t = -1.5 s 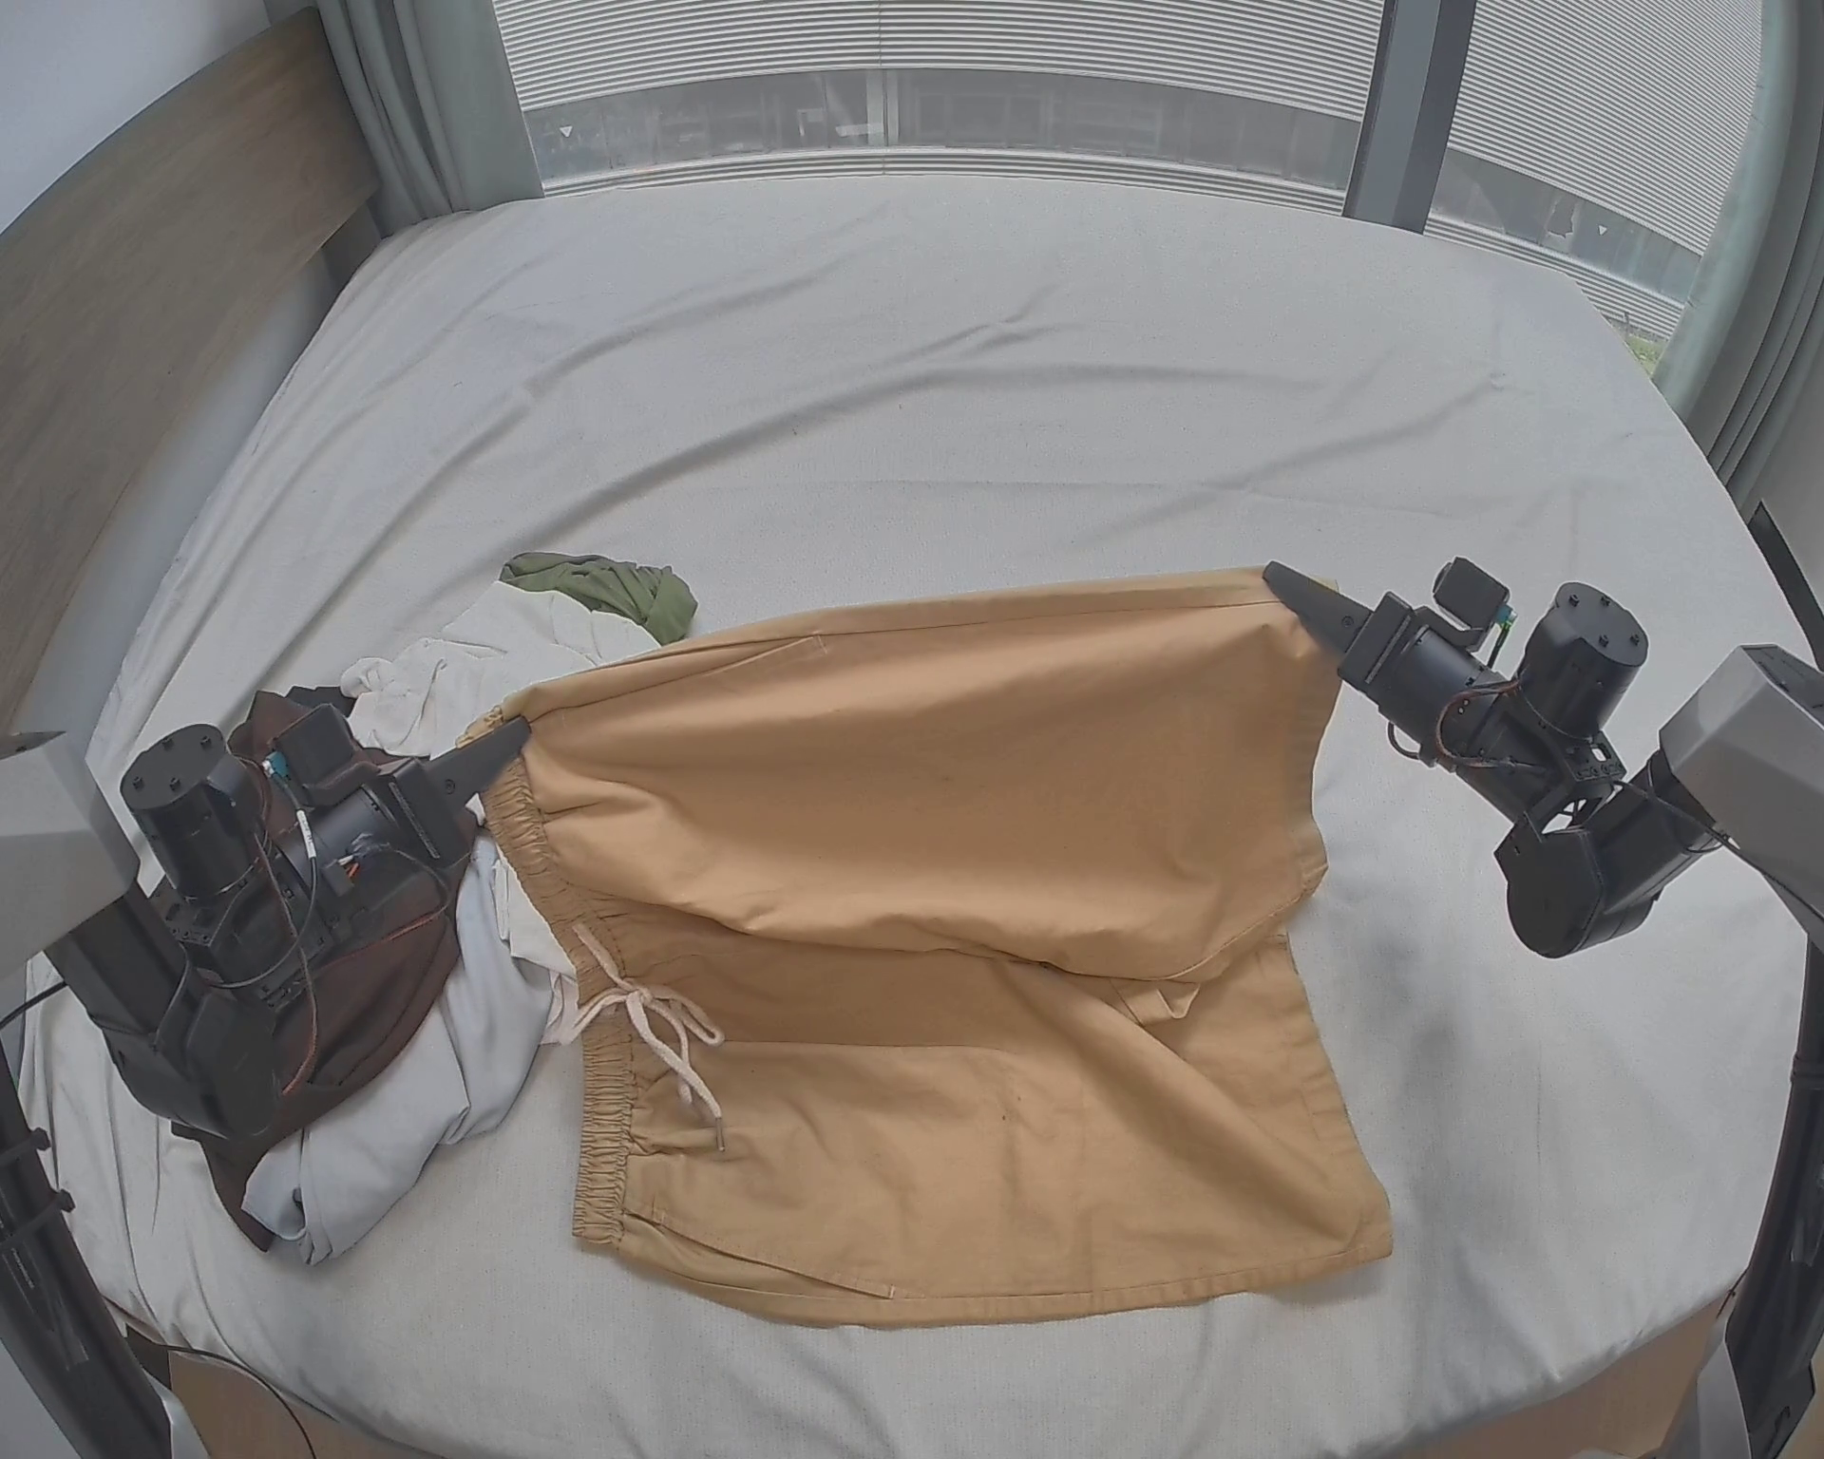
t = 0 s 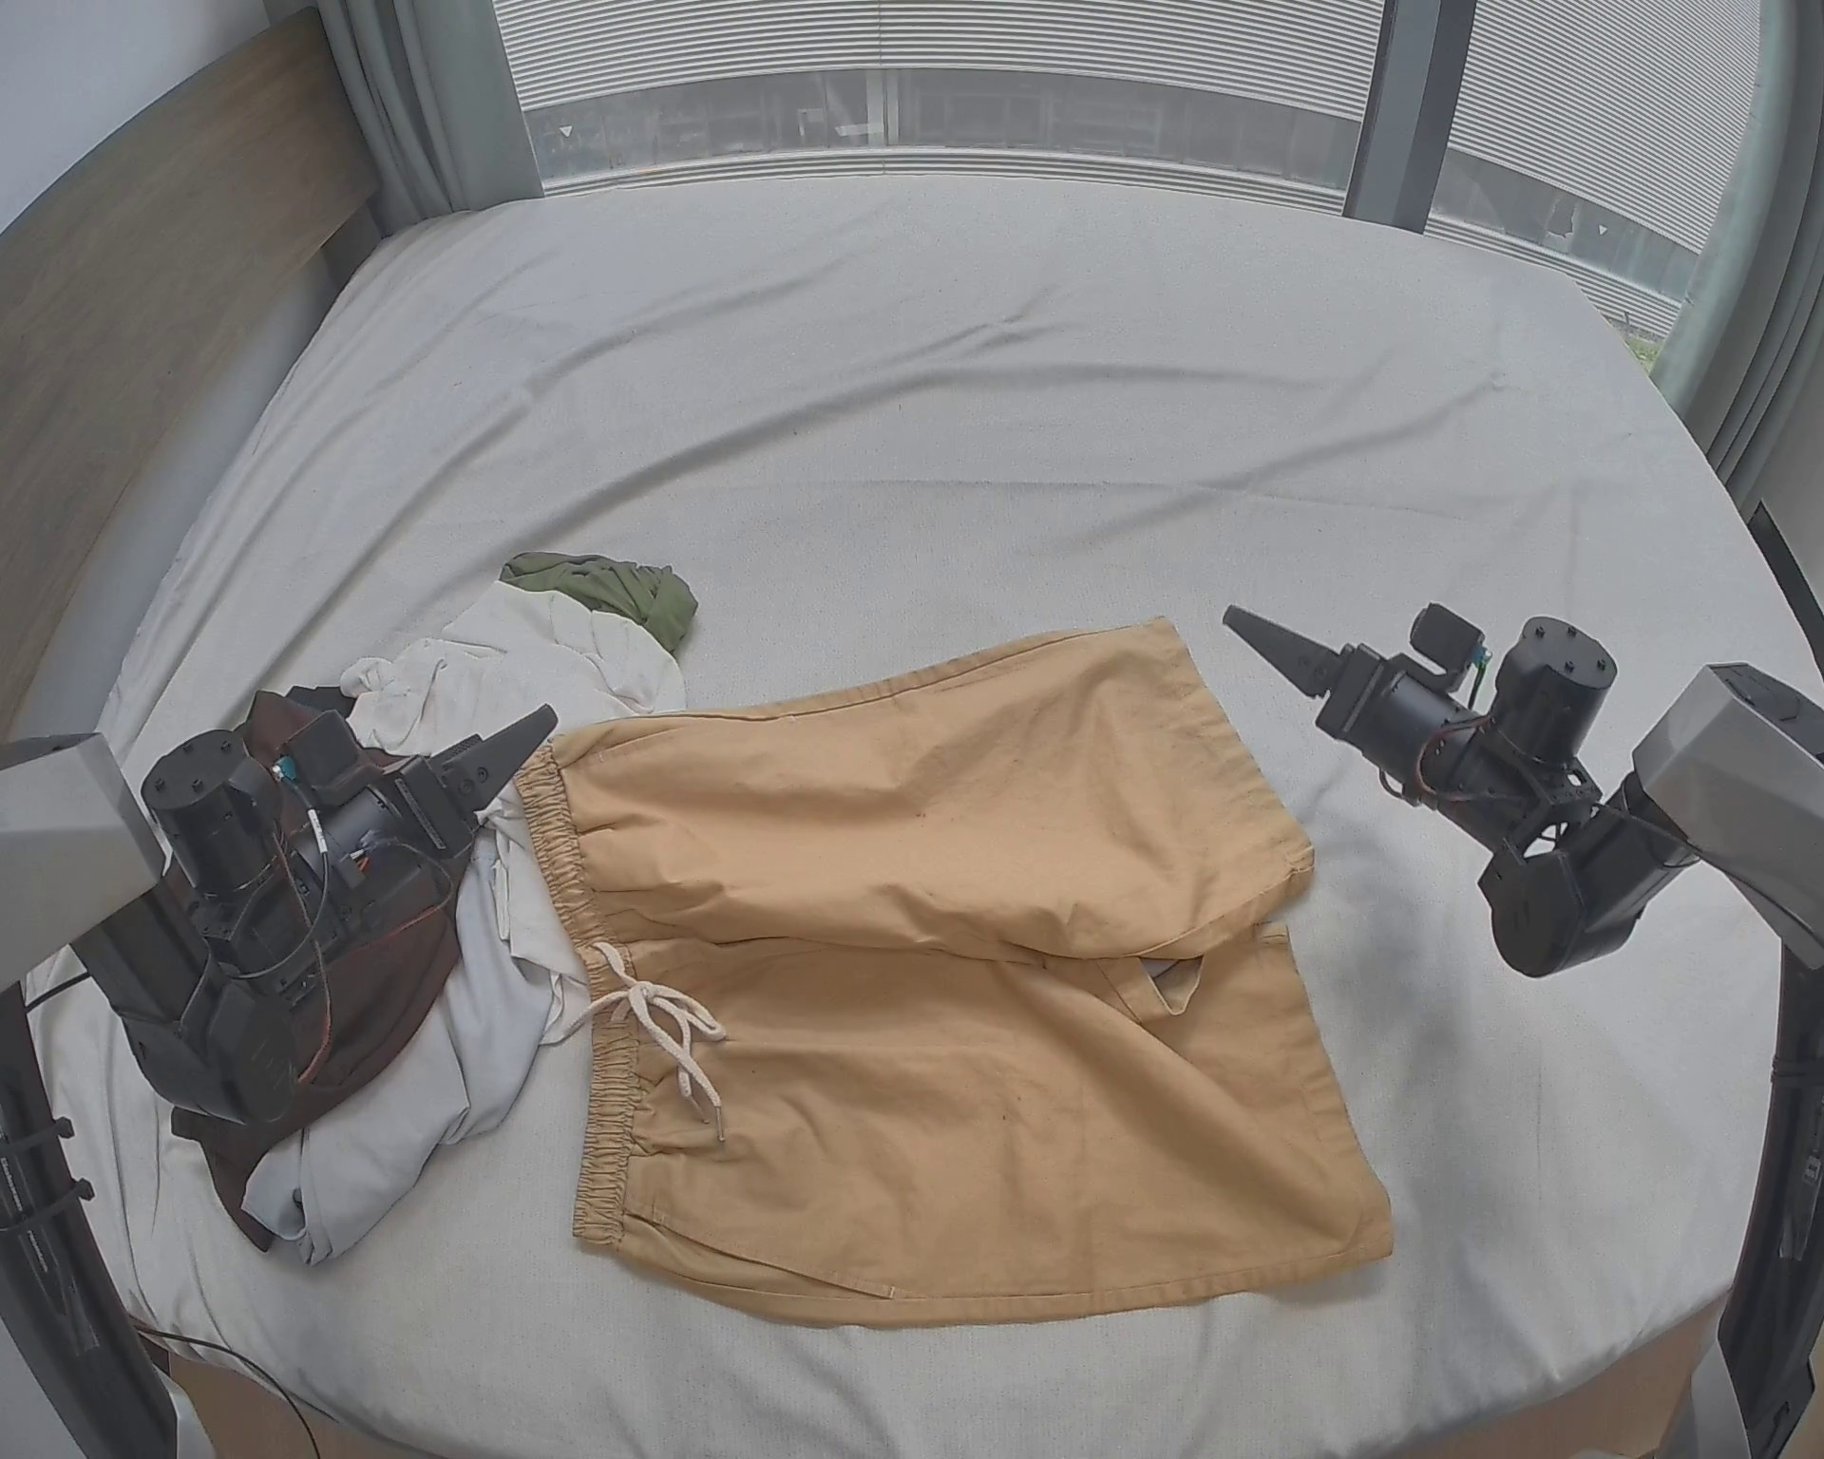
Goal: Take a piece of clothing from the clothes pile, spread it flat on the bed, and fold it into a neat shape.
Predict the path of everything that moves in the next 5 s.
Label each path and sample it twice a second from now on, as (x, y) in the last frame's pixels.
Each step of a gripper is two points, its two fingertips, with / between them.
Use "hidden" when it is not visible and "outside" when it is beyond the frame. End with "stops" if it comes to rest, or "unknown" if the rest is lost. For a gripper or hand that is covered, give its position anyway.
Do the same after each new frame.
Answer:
robot's left gripper: (476, 743)/(546, 719) (501, 831)/(572, 848) (513, 879)/(589, 919) (512, 876)/(588, 917) (511, 872)/(588, 912) (512, 883)/(588, 923) (510, 918)/(585, 958) (509, 962)/(586, 1003) (516, 1056)/(589, 1098) (528, 1126)/(602, 1167) (551, 1192)/(625, 1223)
robot's right gripper: (1240, 630)/(1296, 654) (1283, 810)/(1349, 807) (1254, 903)/(1326, 887) (1227, 938)/(1299, 919) (1251, 943)/(1255, 942) (1298, 929)/(1301, 928) (1313, 935)/(1317, 934) (1293, 921)/(1342, 908) (1252, 866)/(1334, 835) (1221, 863)/(1305, 823) (1218, 865)/(1302, 824)

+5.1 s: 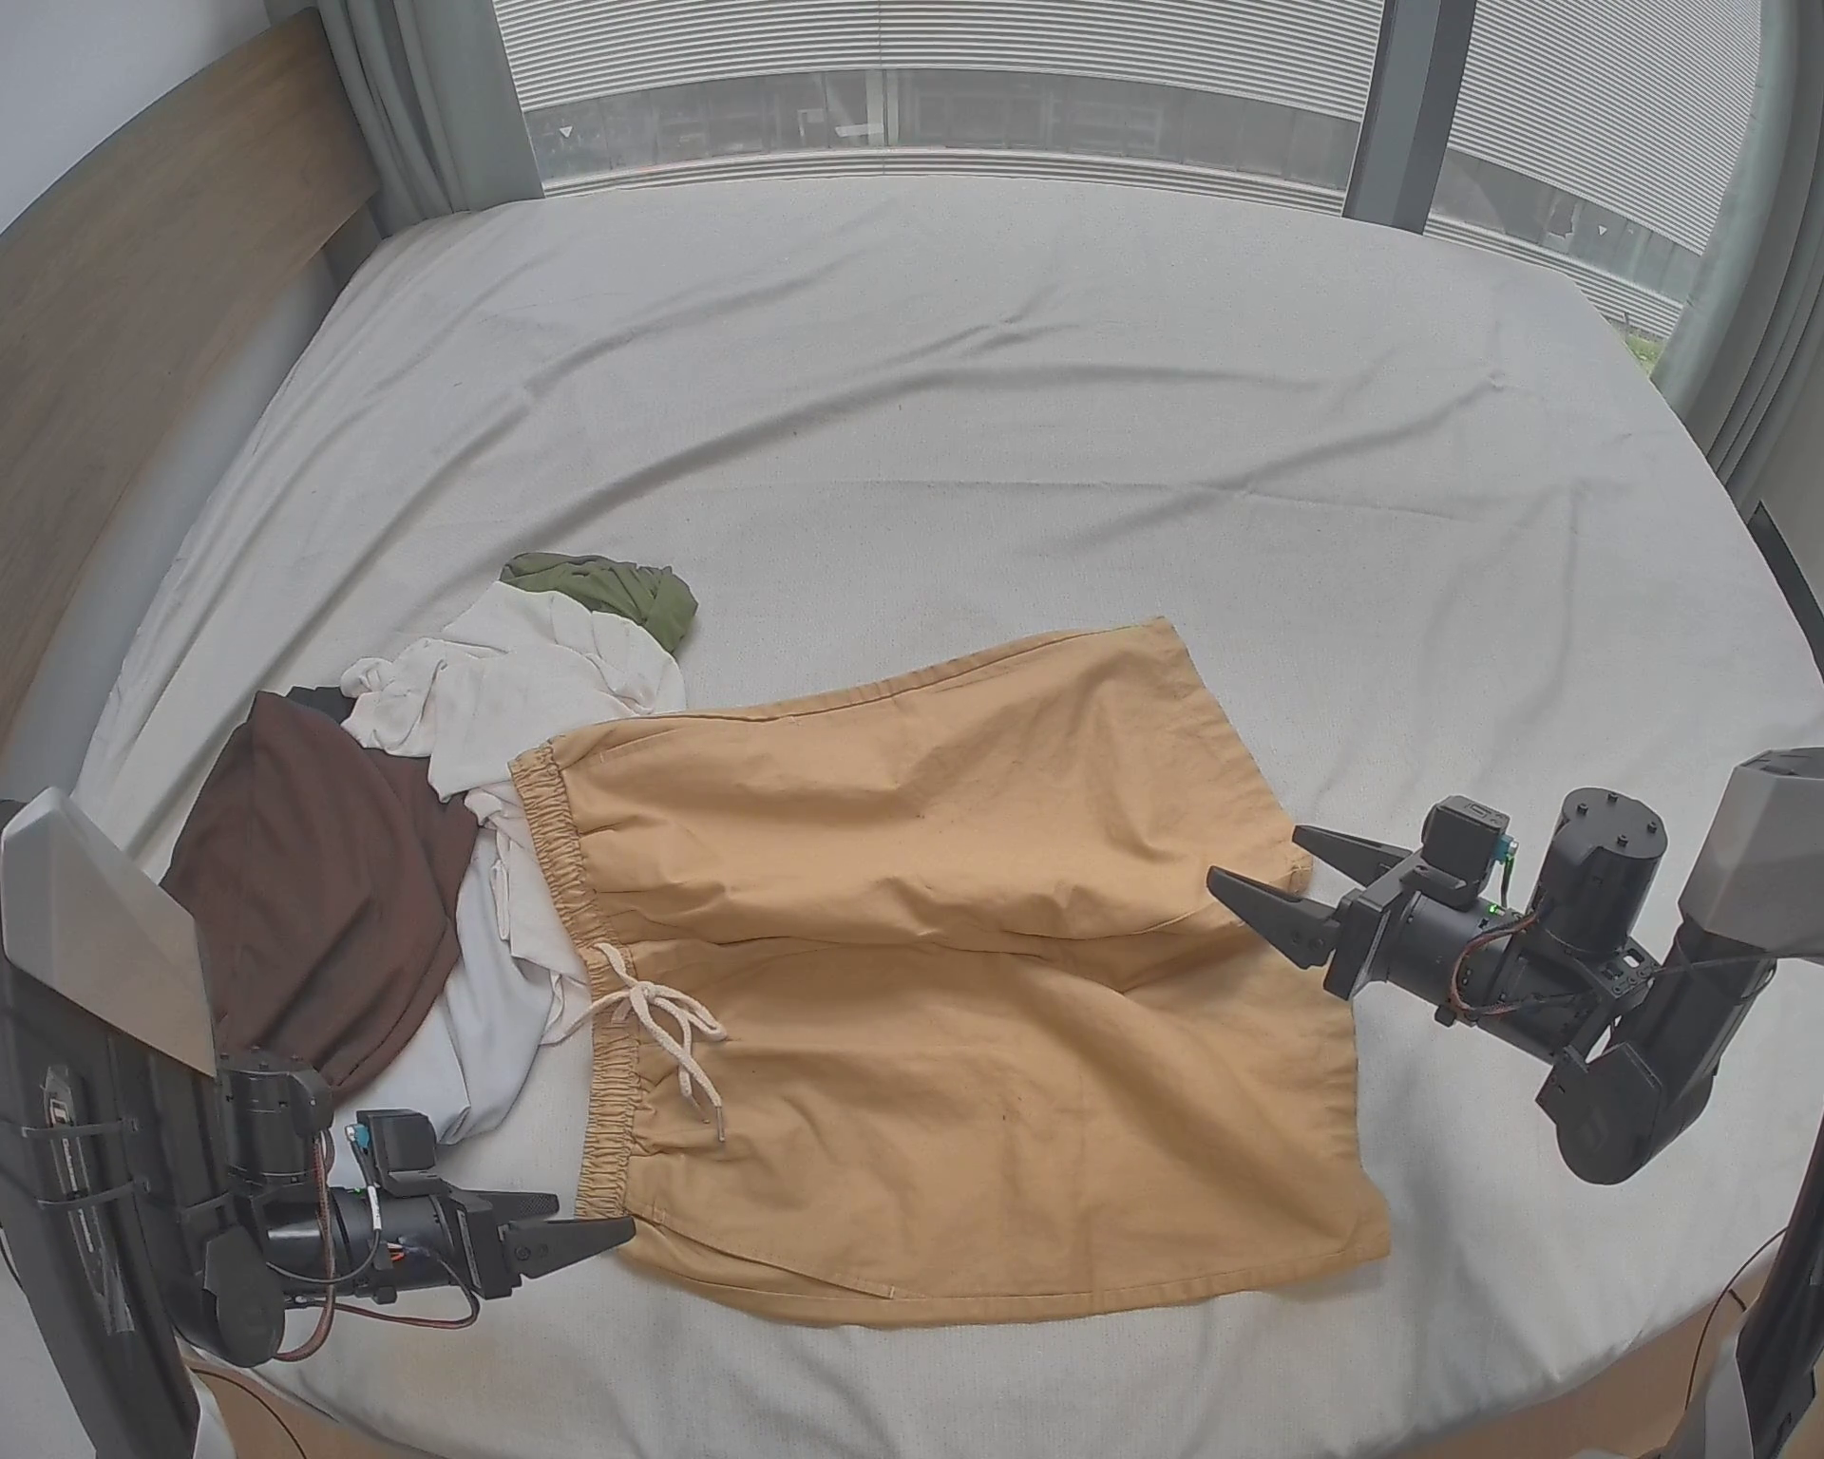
tan drawstring shorts: (955, 977) (955, 977) (955, 977) (955, 977) (955, 977) (955, 977) (953, 978) (950, 981) (947, 983) (939, 969) (924, 920)
robot's left gripper: (556, 1203)/(628, 1227) (586, 1208)/(656, 1220) (618, 1217)/(624, 1218) (616, 1221)/(622, 1223) (615, 1223)/(621, 1225) (614, 1223)/(620, 1224) (613, 1221)/(619, 1223) (598, 1217)/(603, 1218) (574, 1218)/(580, 1220) (552, 1146)/(555, 1147) (526, 1034)/(528, 1034)
robot's right gripper: (1216, 867)/(1301, 826) (1213, 872)/(1298, 832) (1216, 907)/(1301, 865) (1246, 1077)/(1332, 1035) (1303, 1165)/(1389, 1123) (1301, 1238)/(1387, 1191) (1334, 1238)/(1348, 1231) (1330, 1244)/(1335, 1241) (1317, 1257)/(1322, 1254) (1308, 1144)/(1313, 1140) (1323, 943)/(1327, 941)

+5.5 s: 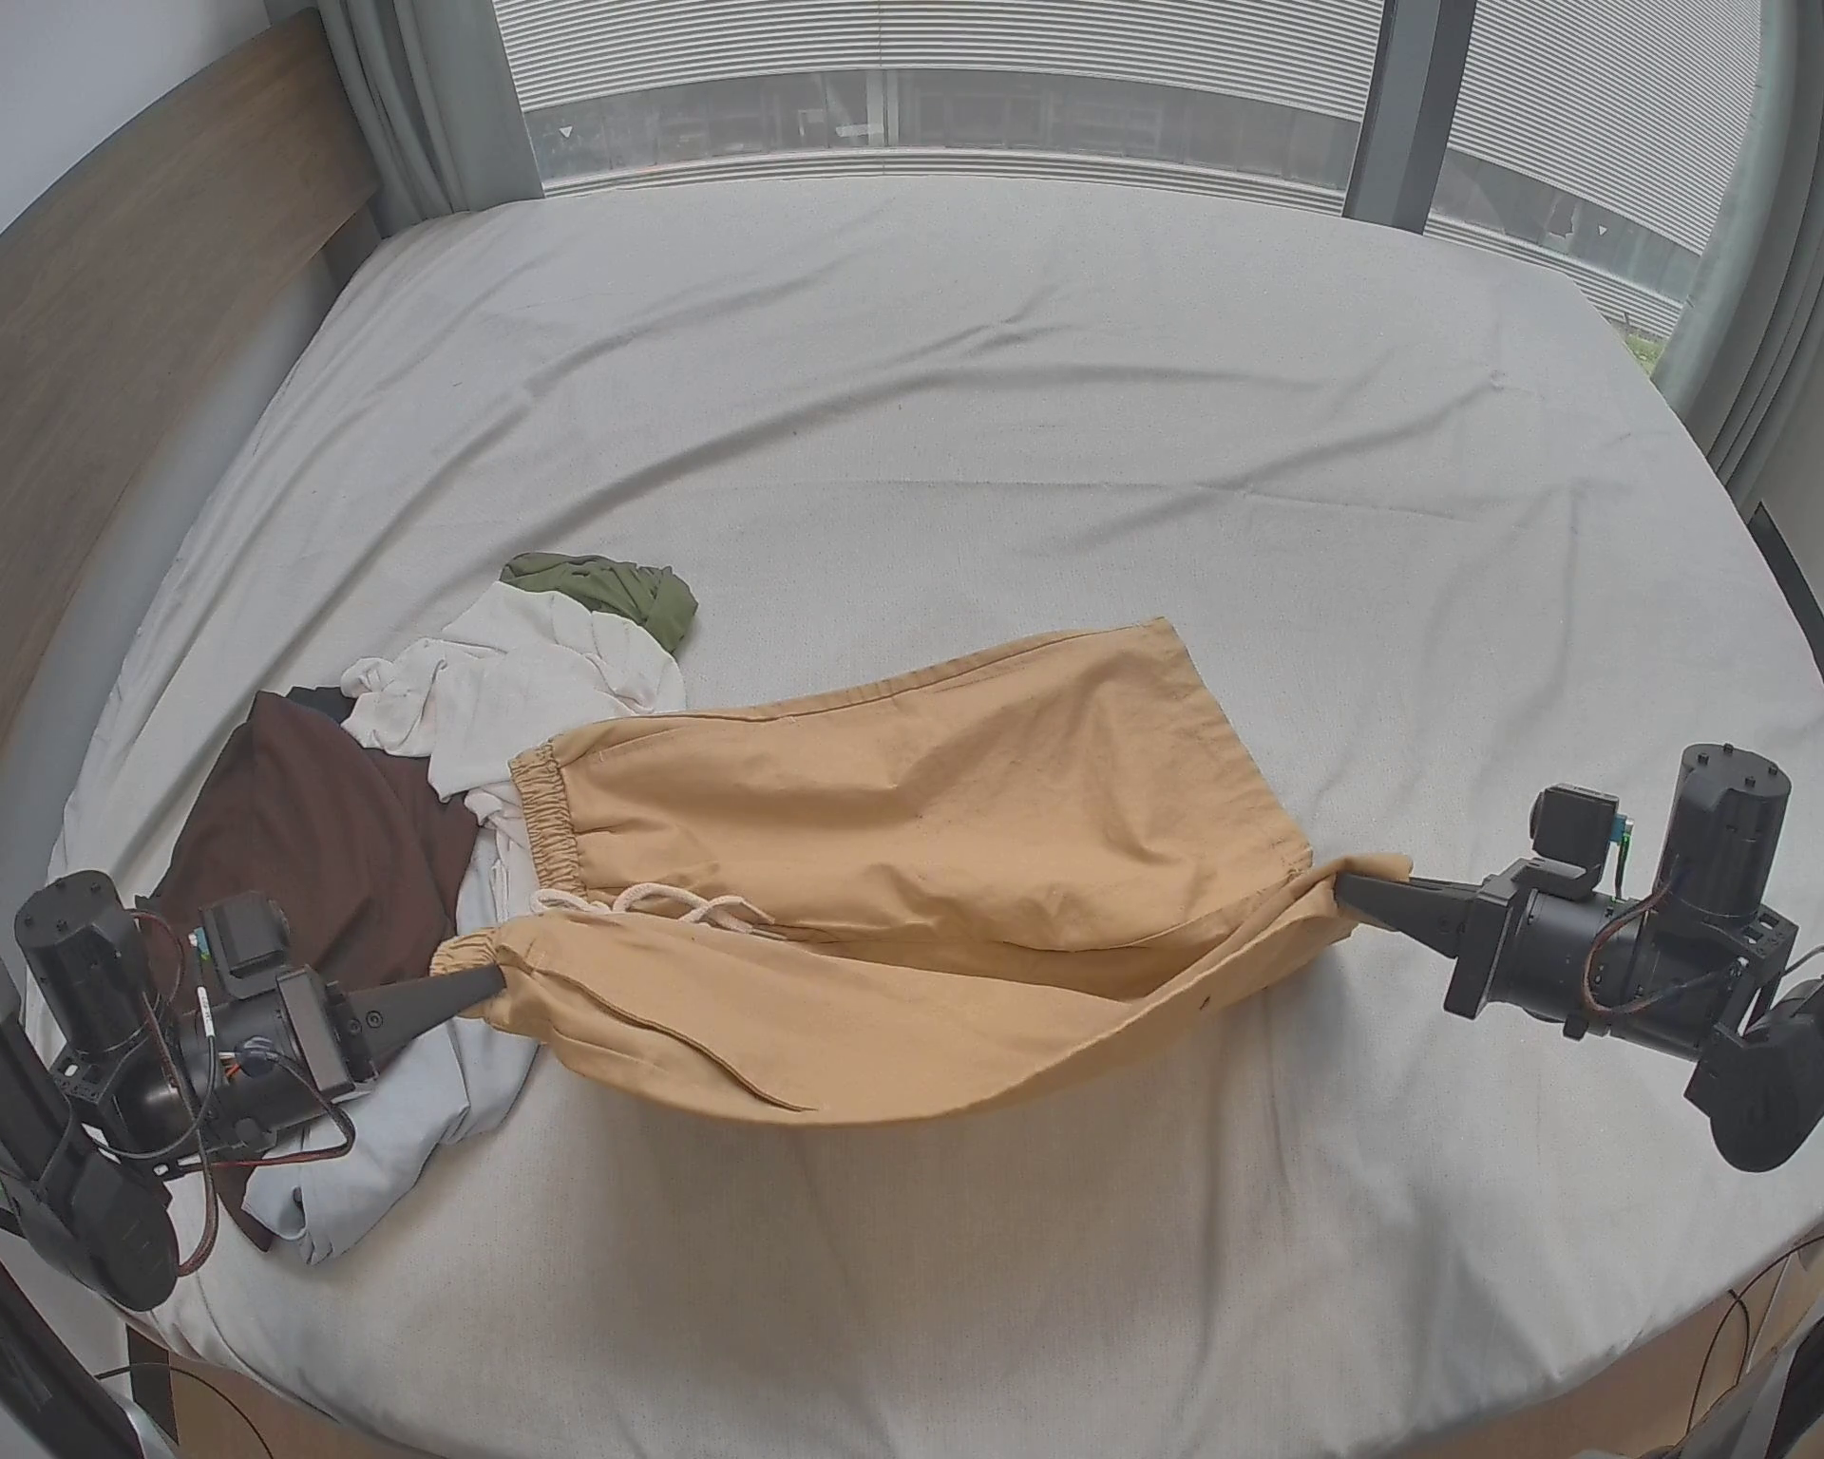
tan drawstring shorts: (915, 883) (912, 863) (918, 852) (926, 836) (935, 821) (935, 809) (926, 802) (923, 804) (920, 806) stops
robot's left gripper: (488, 972)/(488, 971) (476, 962)/(477, 960) (480, 930)/(481, 928) (509, 856)/(512, 853) (534, 809)/(538, 805) (508, 790)/(512, 786) (502, 762)/(506, 757) (523, 772)/(527, 767) (522, 765)/(527, 760) (471, 753)/(522, 695) (475, 747)/(522, 680)
robot's right gripper: (1347, 869)/(1351, 868) (1358, 825)/(1362, 824) (1360, 775)/(1364, 774) (1334, 679)/(1338, 679) (1311, 645)/(1315, 646) (1303, 601)/(1307, 602) (1267, 594)/(1271, 595) (1239, 606)/(1244, 607) (1222, 612)/(1227, 613) (1180, 568)/(1261, 590) (1216, 688)/(1294, 719)

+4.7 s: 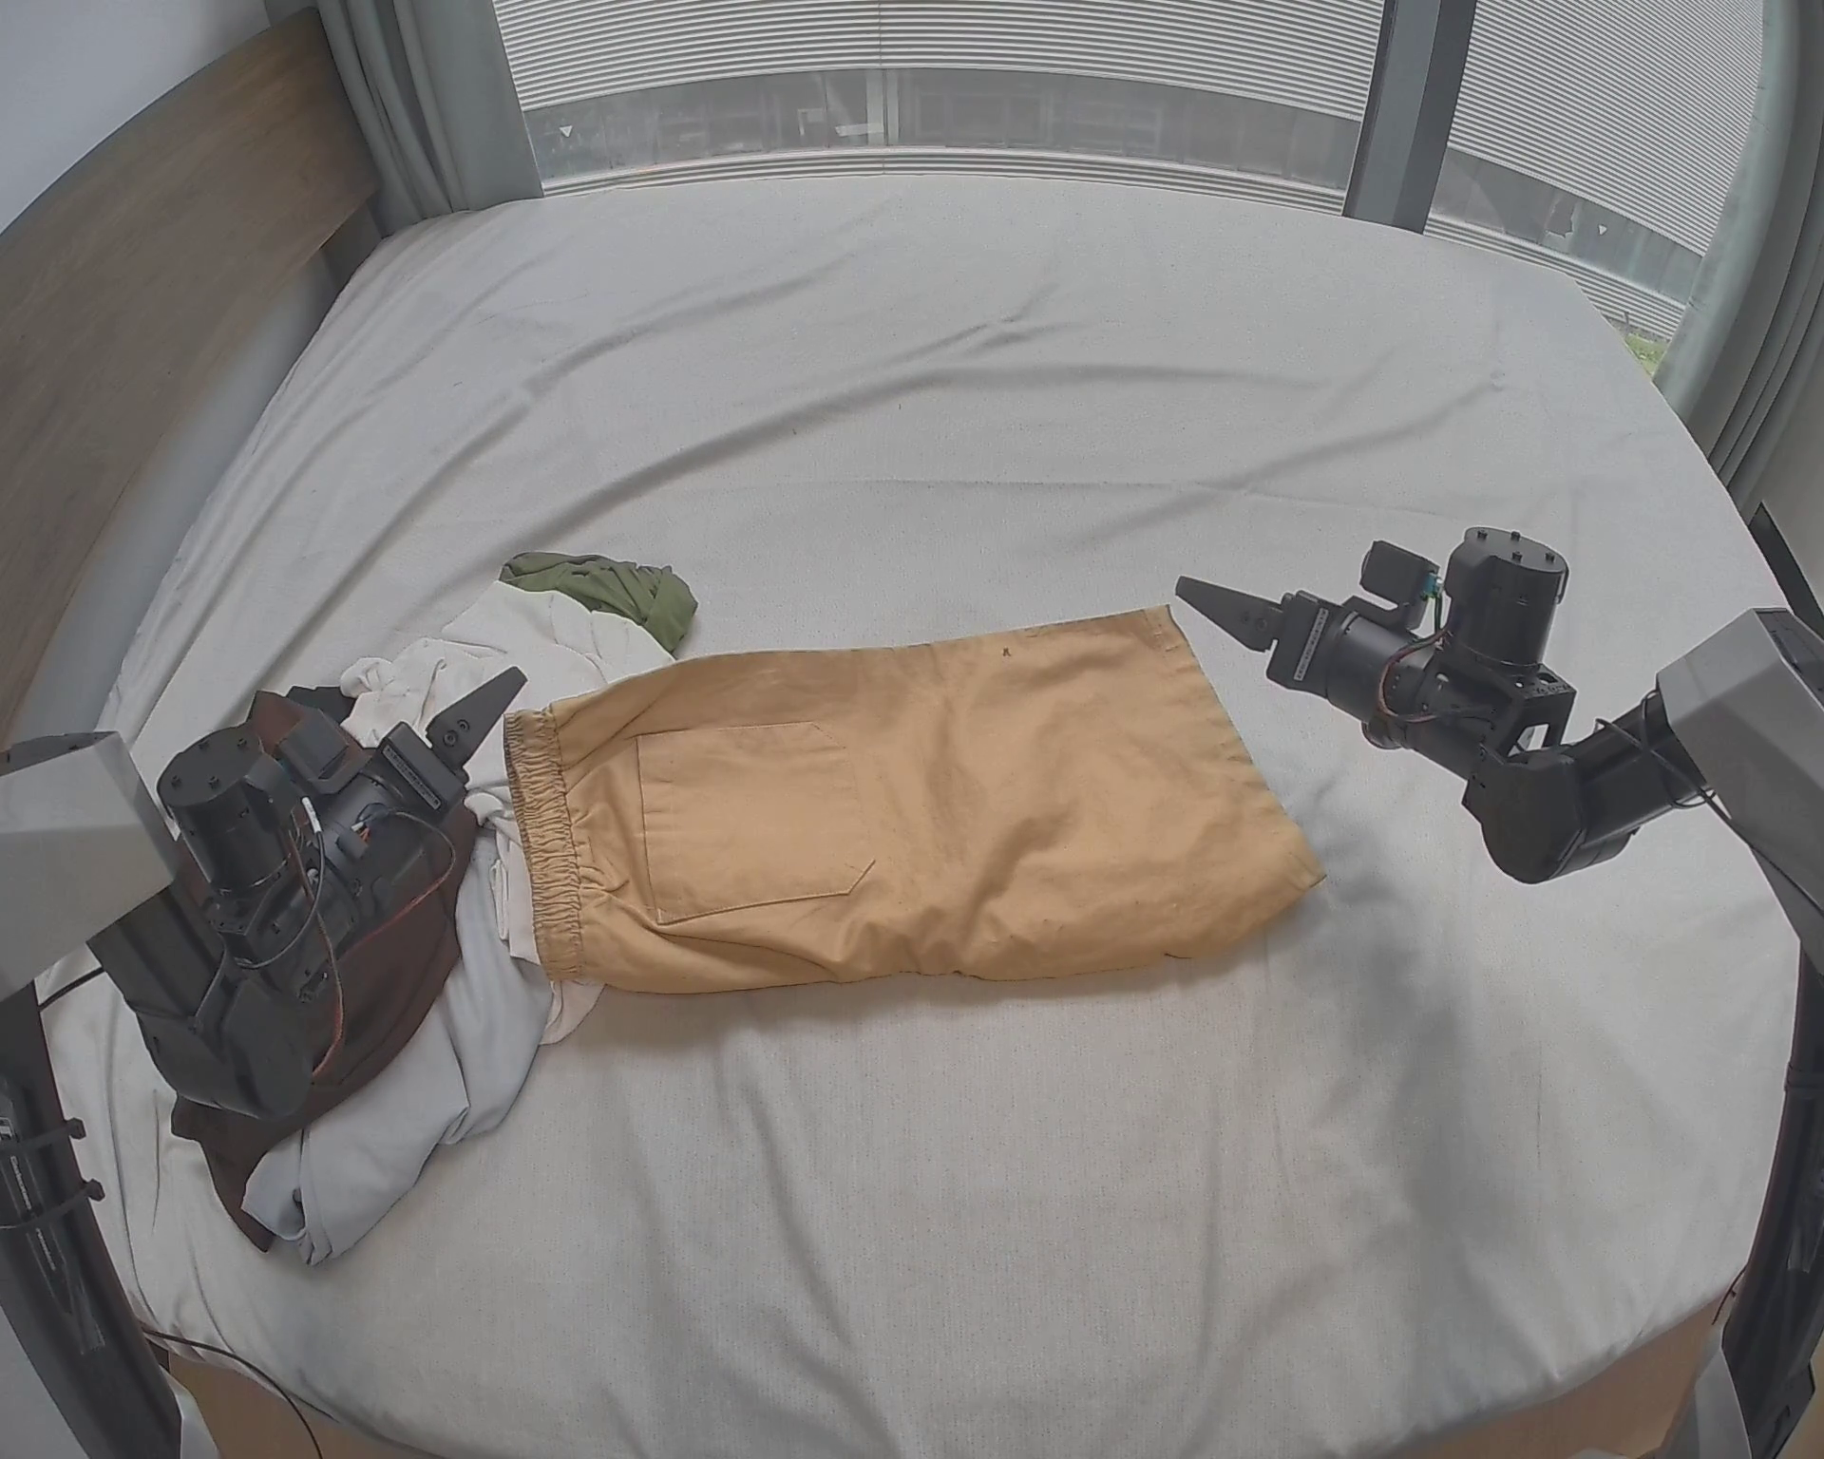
tan drawstring shorts: (909, 812) (909, 812) (909, 812) (909, 812) (909, 812) (909, 812) (909, 812) (919, 845) (960, 910) (1012, 984) (1023, 1007)
robot's left gripper: (458, 743)/(513, 676) (482, 774)/(531, 717) (503, 855)/(577, 852) (516, 875)/(593, 875) (517, 874)/(594, 873) (520, 876)/(597, 875) (521, 875)/(597, 874) (519, 872)/(594, 868) (518, 875)/(591, 868) (524, 888)/(598, 882) (529, 894)/(603, 889)
robot's right gripper: (1188, 586)/(1269, 610) (1245, 766)/(1318, 792) (1226, 883)/(1300, 901) (1204, 906)/(1281, 924) (1157, 882)/(1232, 903) (1107, 888)/(1182, 900) (1120, 876)/(1175, 886) (1139, 923)/(1144, 923) (1201, 1040)/(1206, 1039) (1258, 1144)/(1269, 1140) (1173, 1258)/(1275, 1205)

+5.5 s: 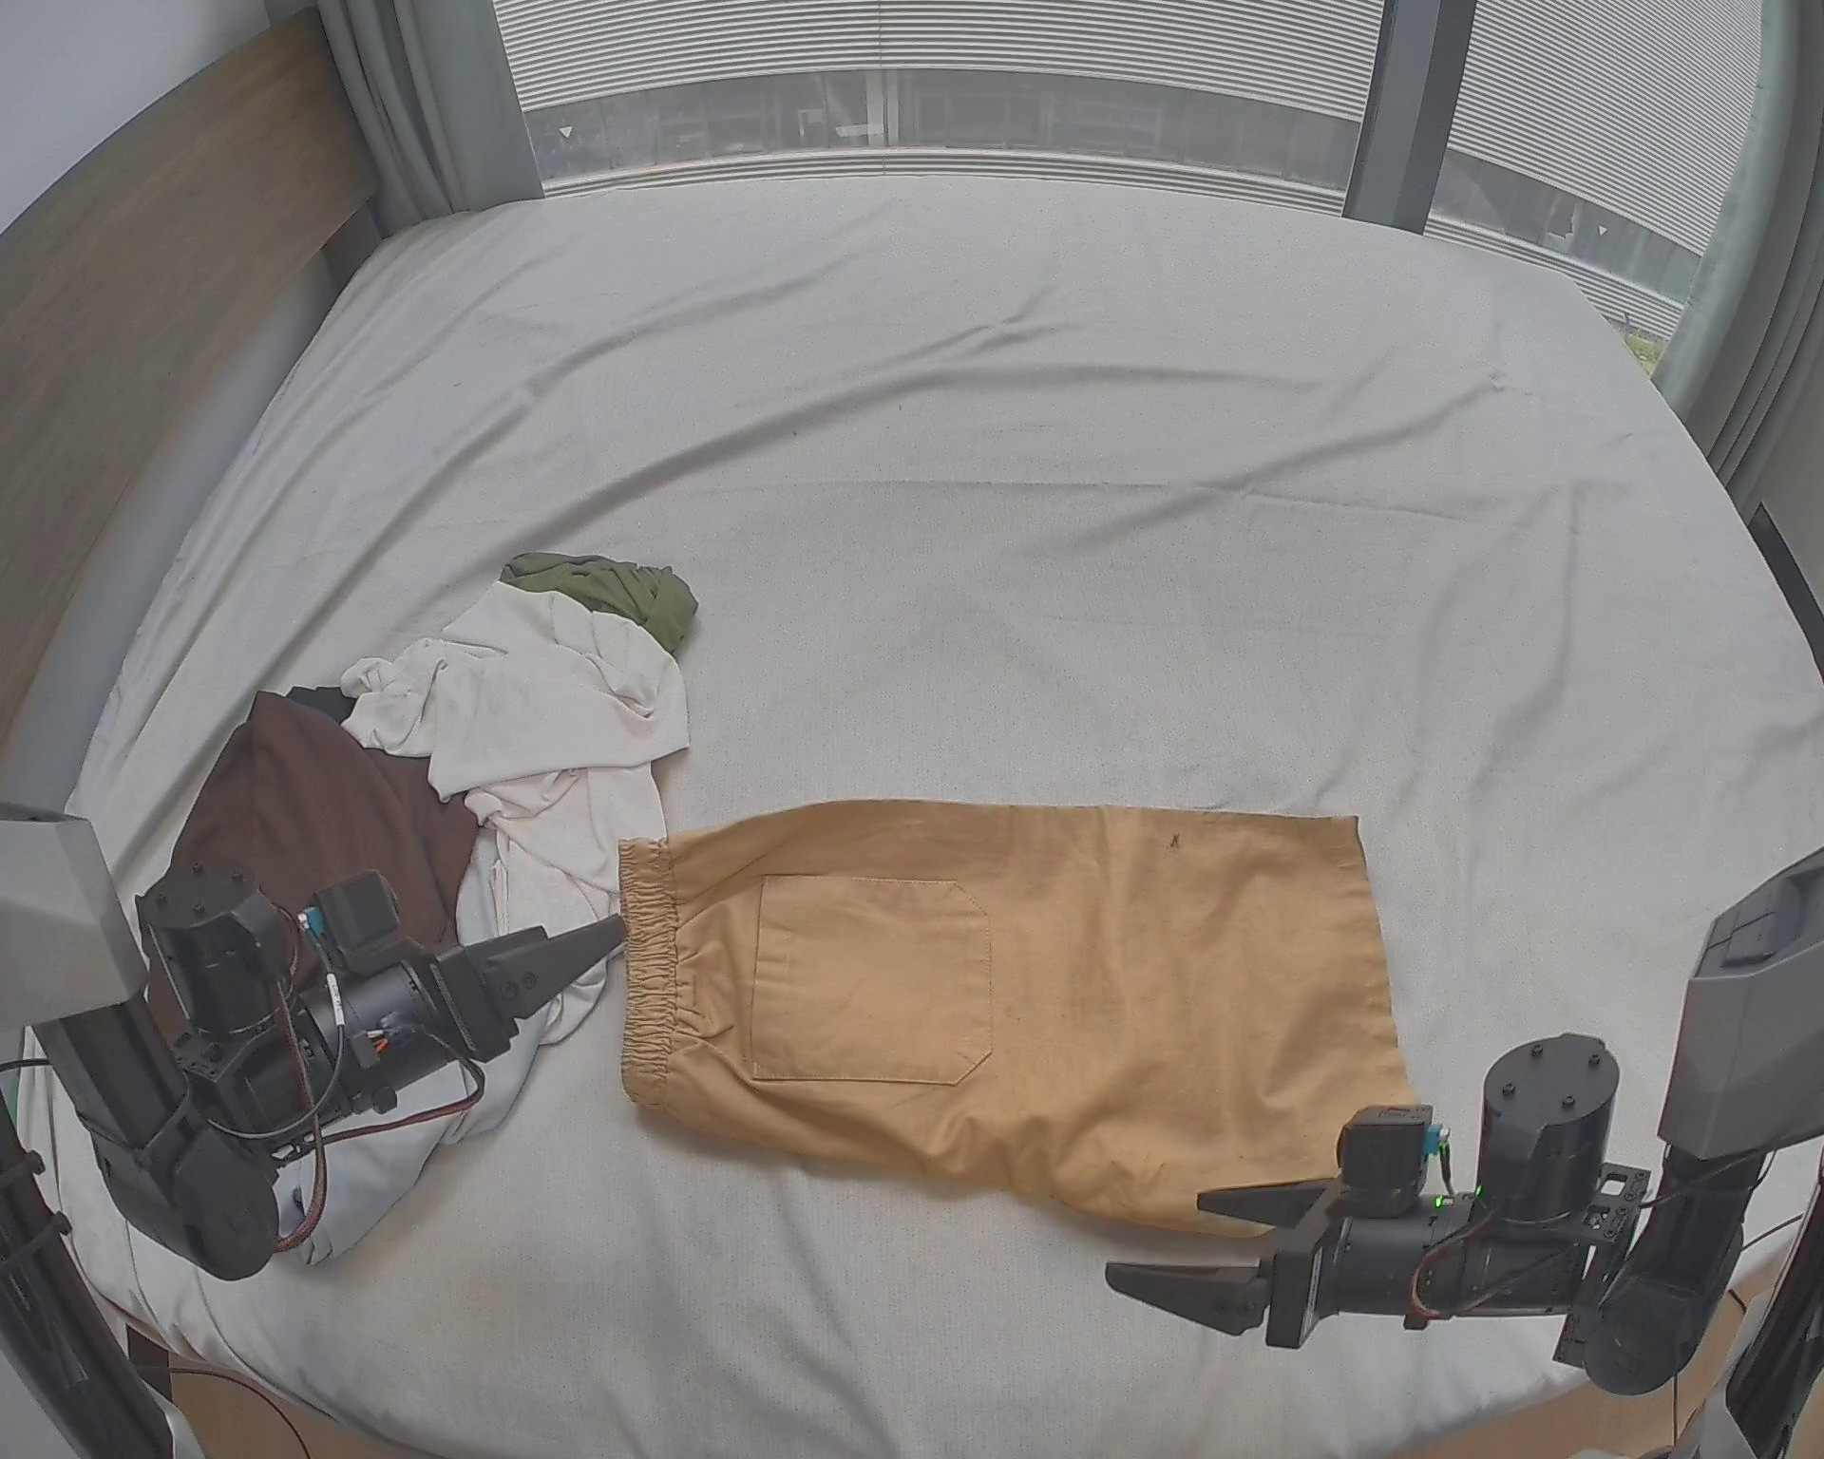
tan drawstring shorts: (1023, 1009) (1023, 1009) (1023, 1009) (1023, 1009) (1023, 1006) (1023, 1000) (995, 1013) (966, 1026) (968, 1032) (978, 1035) (1010, 1036)
robot's left gripper: (545, 938)/(621, 934) (599, 1020)/(678, 1016) (639, 1072)/(724, 1067) (657, 1053)/(735, 1026) (692, 1027)/(750, 961) (692, 997)/(744, 936) (693, 980)/(705, 970) (604, 1019)/(619, 1014) (551, 992)/(564, 988) (668, 1002)/(683, 1000) (834, 953)/(852, 952)
robot's right gripper: (1108, 1249)/(1197, 1179) (1148, 1063)/(1228, 1019) (1172, 1015)/(1250, 980) (1166, 1023)/(1244, 986) (1163, 1028)/(1242, 990) (1158, 1036)/(1238, 998) (1154, 1045)/(1234, 1006) (1148, 1054)/(1229, 1013) (1141, 1061)/(1223, 1019) (1130, 1069)/(1213, 1024) (1159, 1005)/(1237, 961)

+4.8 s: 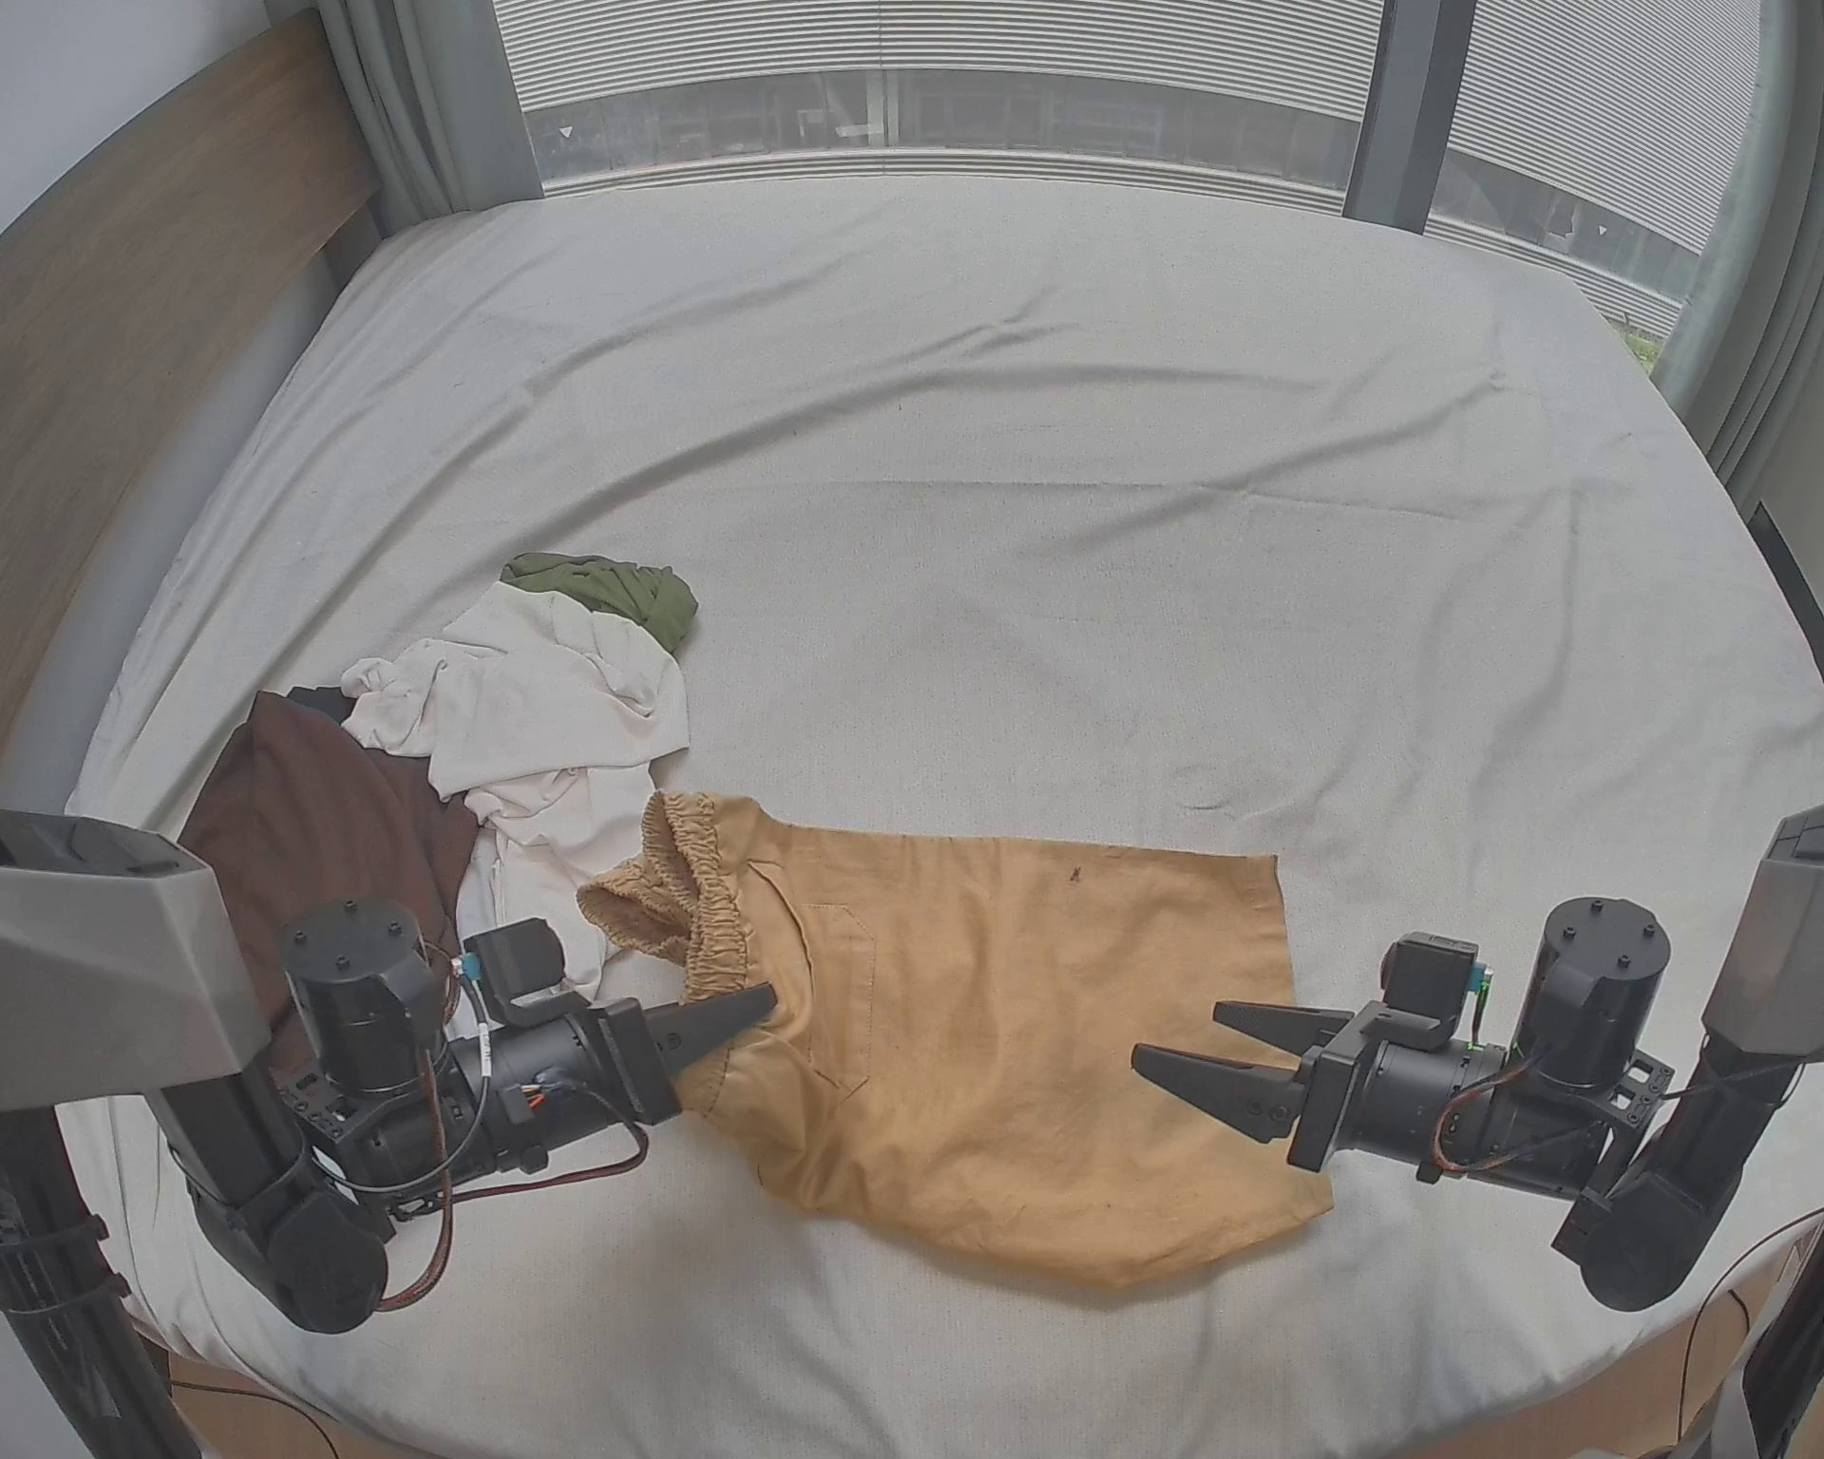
tan drawstring shorts: (983, 1037) (1045, 1036) (1086, 1046) (1114, 1052) stops
robot's left gripper: (761, 988)/(778, 986) (942, 945)/(961, 944) (1075, 980)/(1095, 980) (1160, 1016)/(1181, 1015) (1197, 1046)/(1219, 1044) (1123, 1030)/(1244, 1020) (919, 969)/(1034, 949) (649, 857)/(734, 843) (590, 1001)/(685, 1066) (599, 1051)/(692, 1129) (605, 1071)/(699, 1149)
robot's right gripper: (1144, 1037)/(1224, 993) (1172, 968)/(1247, 926) (1213, 853)/(1277, 830) (1236, 802)/(1292, 782) (1237, 797)/(1292, 777) (1234, 812)/(1290, 791) (1195, 878)/(1260, 851) (1156, 956)/(1228, 921) (1199, 1036)/(1279, 995) (1248, 1120)/(1335, 1078) (1244, 1167)/(1333, 1132)

